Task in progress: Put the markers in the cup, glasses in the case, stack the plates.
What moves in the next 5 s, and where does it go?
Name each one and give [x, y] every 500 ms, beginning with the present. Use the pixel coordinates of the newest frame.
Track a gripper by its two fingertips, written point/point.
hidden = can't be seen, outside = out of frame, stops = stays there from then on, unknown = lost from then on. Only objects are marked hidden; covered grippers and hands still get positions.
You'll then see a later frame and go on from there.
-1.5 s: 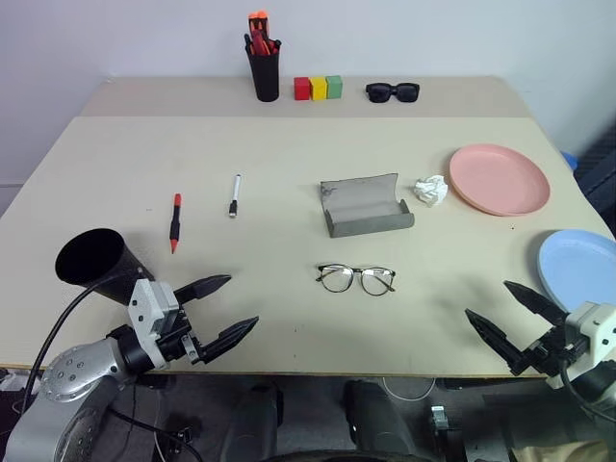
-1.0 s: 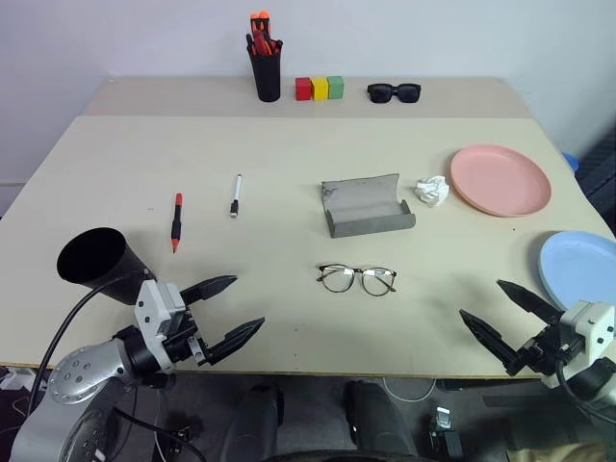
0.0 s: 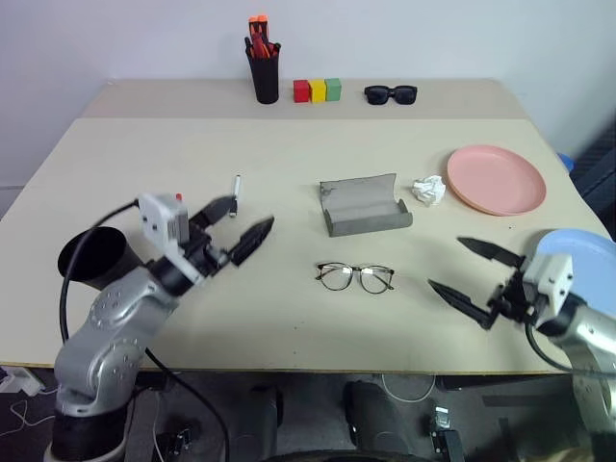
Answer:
white marker: [235, 195] [235, 195] [235, 195] [235, 195] [235, 195] [238, 162] [217, 94] [141, 81] [52, 142] [26, 178] [54, 202]
left gripper: [236, 196]/[274, 217] [210, 179]/[253, 193] [183, 162]/[232, 170] [196, 190]/[238, 192] [220, 201]/[234, 202] [231, 170]/[238, 170] [213, 111]/[220, 111] [142, 101]/[152, 101] [49, 153]/[63, 150] [18, 181]/[33, 177] [50, 211]/[64, 207]
right gripper: [456, 238]/[427, 280] [428, 222]/[406, 267] [400, 206]/[384, 253] [390, 202]/[375, 249] [390, 202]/[373, 249] [386, 198]/[369, 244] [380, 190]/[363, 234] [375, 189]/[360, 234] [362, 199]/[352, 249] [348, 214]/[344, 269] [341, 218]/[341, 272]

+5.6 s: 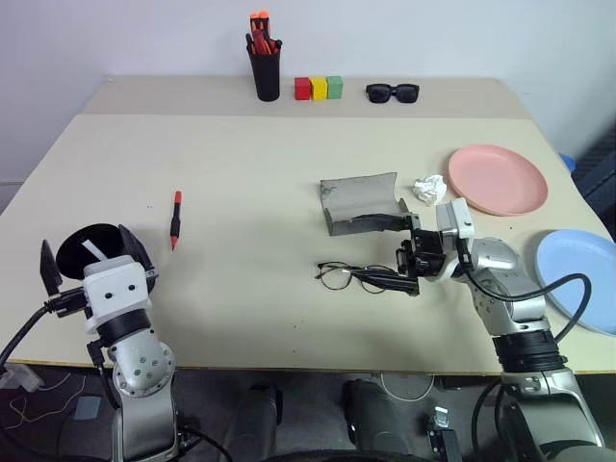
white marker: [104, 260] [104, 260] hidden hidden hidden hidden hidden [97, 271] hidden [108, 263] hidden
red and black marker: [175, 223] [175, 223] [170, 224] [166, 224] [167, 221] [167, 220] hidden [113, 60] [2, 146] hidden [60, 200]
left gripper: [44, 240]/[119, 224] [53, 140]/[135, 117] [102, 160]/[161, 150] [134, 200]/[174, 197] [153, 212]/[170, 210] [159, 190]/[167, 188] [153, 123]/[163, 121] [110, 65]/[120, 63] [0, 138]/[3, 137] [15, 192]/[19, 189] [51, 201]/[65, 195]

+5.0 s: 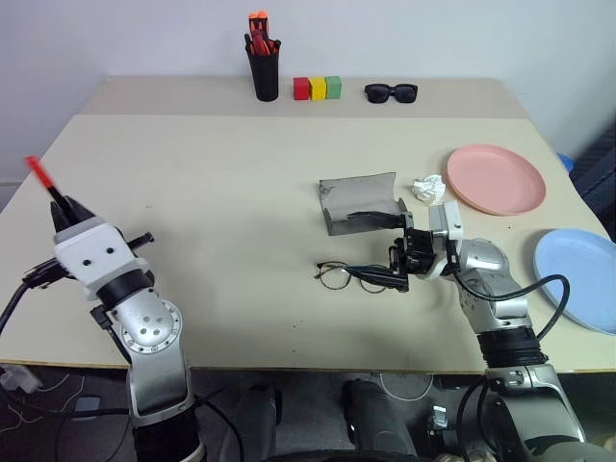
red and black marker: [60, 200] [90, 267] stops
gray glasses case: [364, 206] [364, 206] [364, 206] [364, 206] [364, 206] [367, 208] [360, 213] [328, 220] [314, 221] [312, 220] [307, 220]
left gripper: [51, 201]/[65, 195] [92, 187]/[162, 176] [250, 142]/[302, 157] [331, 194]/[336, 233] [346, 212]/[350, 240] [347, 223]/[349, 236] [336, 232]/[338, 240] [305, 239]/[308, 247] [294, 239]/[297, 250] [302, 234]/[305, 261] [290, 258]/[296, 289]
right gripper: [346, 215]/[344, 268] [352, 215]/[347, 267] [373, 221]/[361, 266] [392, 234]/[372, 276] [400, 238]/[378, 279] [402, 236]/[377, 277] [400, 232]/[375, 274] [397, 233]/[375, 276] [395, 234]/[374, 275] [394, 242]/[374, 282] [378, 261]/[367, 303]

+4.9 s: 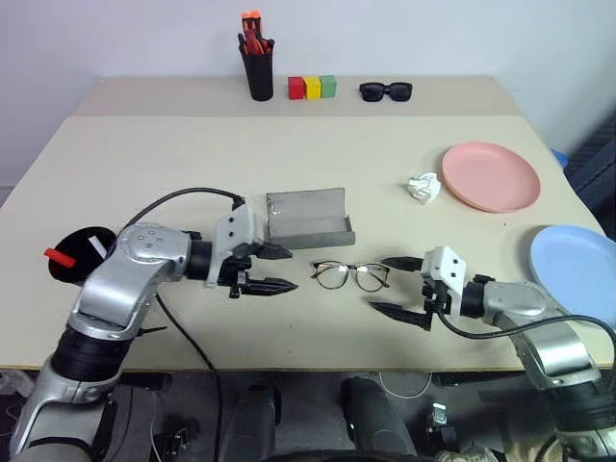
clear-lens eyeglasses: [354, 278] [354, 278] [354, 278] [354, 277] [354, 270] [353, 246] [322, 223] [301, 225] stops
left gripper: [293, 255]/[298, 286] [281, 269]/[286, 303] [270, 283]/[273, 319] [264, 291]/[267, 329] [267, 288]/[271, 325] [271, 282]/[278, 318] [273, 272]/[284, 306] [271, 251]/[283, 280] [257, 187]/[264, 200] [262, 154]/[267, 158] [284, 181]/[288, 186]
right gripper: [380, 261]/[369, 303] [367, 260]/[361, 302] [354, 259]/[353, 302] [345, 260]/[348, 299] [348, 262]/[348, 281] [348, 244]/[347, 250] [318, 219]/[317, 229] [310, 206]/[304, 229] [370, 218]/[354, 246] [408, 244]/[386, 272] [410, 239]/[385, 267]

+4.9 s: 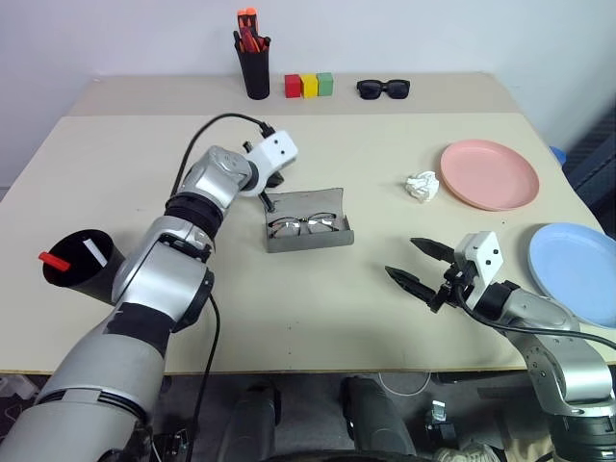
white marker: [103, 265] [103, 265] [109, 262] [115, 259] [115, 259] [115, 259] [115, 259] [115, 259] [105, 265] stops
red and black marker: [80, 273] [80, 273] [86, 270] [92, 267] [92, 267] [92, 267] [92, 267] [92, 267] [82, 274] stops
gray glasses case: [307, 220] [312, 230] [316, 231] [320, 232] [320, 234] [320, 234] [320, 234] [320, 234] [314, 234] stops
blue plate: [582, 274] [582, 274] [586, 277] [590, 280] [590, 280] [590, 280] [590, 280] [591, 278] [577, 231] [539, 199] [497, 174]
left gripper: [280, 176]/[284, 181] [299, 199]/[303, 204] [328, 205]/[330, 210] [356, 211]/[357, 216] [335, 191]/[347, 222] [328, 189]/[343, 222] [340, 219]/[343, 262] [344, 233]/[341, 279] [347, 230]/[346, 276] [344, 222]/[348, 266] [340, 213]/[348, 254]
right gripper: [410, 239]/[385, 267] [412, 241]/[387, 268] [459, 236]/[426, 256] [506, 231]/[466, 244] [519, 243]/[476, 253] [525, 250]/[481, 257] [548, 262]/[511, 263] [547, 269]/[531, 269] [532, 226]/[523, 227] [500, 187]/[480, 196] [463, 153]/[431, 171]

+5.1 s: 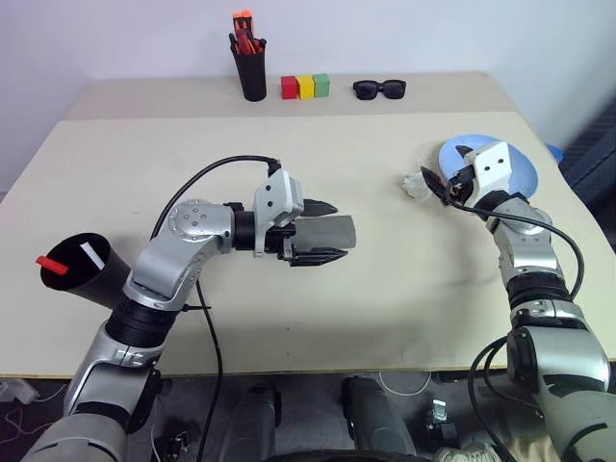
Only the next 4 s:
crumpled white paper: [420, 186] [421, 185] [422, 185] [431, 177] [469, 142] [460, 163] [459, 166] [460, 169] [467, 172]
left gripper: [339, 211]/[348, 252] [331, 206]/[346, 245] [323, 204]/[342, 239] [318, 202]/[341, 236] [321, 201]/[344, 234] [309, 208]/[333, 242] [277, 229]/[300, 265] [246, 256]/[270, 294] [226, 262]/[254, 297]
right gripper: [455, 146]/[421, 167] [437, 164]/[410, 180] [433, 176]/[412, 186] [439, 174]/[423, 181] [477, 133]/[460, 141] [494, 155]/[462, 169] [478, 226]/[451, 245] [480, 278]/[454, 300] [508, 288]/[479, 306]

